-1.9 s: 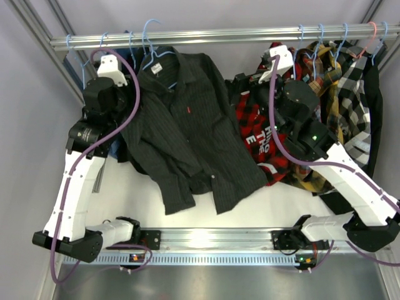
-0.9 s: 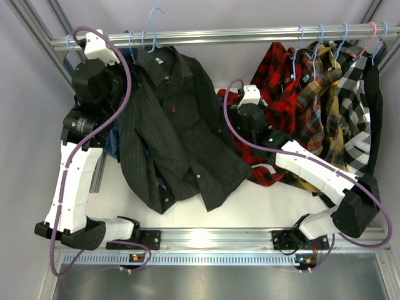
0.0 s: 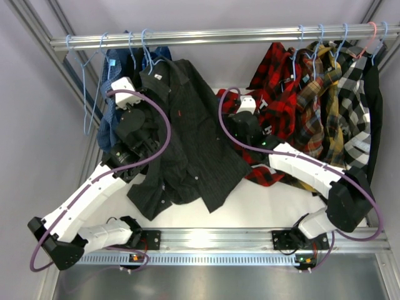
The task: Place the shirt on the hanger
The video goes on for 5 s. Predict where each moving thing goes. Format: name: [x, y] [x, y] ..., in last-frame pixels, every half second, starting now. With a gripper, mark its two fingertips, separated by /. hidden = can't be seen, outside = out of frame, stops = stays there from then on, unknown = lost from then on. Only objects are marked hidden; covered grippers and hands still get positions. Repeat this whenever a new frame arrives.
dark pinstriped shirt: [186, 140] [191, 138] [190, 137] [189, 137] [185, 132] [185, 130] [186, 130] [186, 130] [186, 129] [187, 128] [189, 126]
light blue hanger: [154, 75] [167, 73] [164, 73] [161, 74] [159, 74] stops
left gripper: [157, 110]/[159, 114] [171, 108]/[172, 112] [172, 107]/[173, 111] [169, 106]/[171, 111] [168, 106]/[169, 110] [168, 104]/[169, 109] [168, 105]/[169, 109] [165, 106]/[167, 111] [155, 102]/[159, 121] [144, 106]/[149, 129] [142, 108]/[148, 130]
right gripper: [219, 120]/[222, 138] [222, 131]/[225, 149] [223, 137]/[226, 155] [223, 151]/[227, 162] [206, 119]/[209, 125] [209, 111]/[211, 123] [204, 134]/[209, 152] [177, 175]/[184, 196] [148, 199]/[157, 218] [136, 208]/[144, 218] [155, 196]/[159, 202]

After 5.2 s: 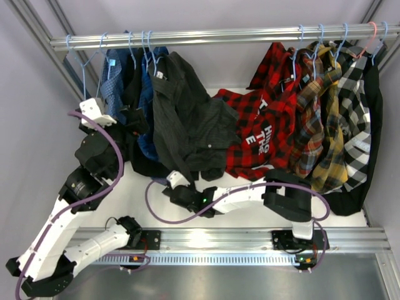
left gripper: [141, 109]/[148, 131] [146, 109]/[152, 130] [154, 107]/[159, 129] [163, 105]/[167, 128] [171, 104]/[173, 125] [178, 90]/[179, 110] [166, 83]/[168, 103] [167, 85]/[168, 105] [167, 90]/[166, 112] [163, 98]/[160, 120] [150, 102]/[147, 126]
right gripper: [164, 191]/[167, 194] [173, 173]/[176, 178] [176, 177]/[185, 187] [182, 183]/[197, 199] [218, 140]/[222, 161] [215, 98]/[217, 115] [207, 101]/[209, 115] [206, 103]/[209, 116] [201, 97]/[204, 110] [207, 89]/[211, 107] [234, 122]/[238, 148]

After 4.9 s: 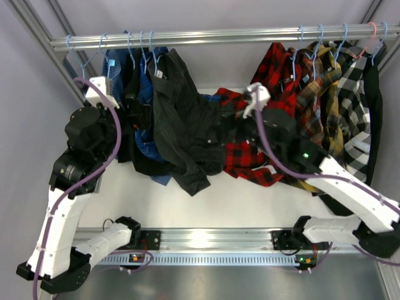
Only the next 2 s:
left gripper: [151, 106]/[149, 129] [147, 92]/[142, 120] [161, 96]/[152, 121] [140, 74]/[130, 105] [143, 126]/[135, 151]
right gripper: [219, 116]/[220, 142] [271, 138]/[282, 165] [269, 138]/[275, 163] [257, 126]/[261, 148] [268, 138]/[271, 159]

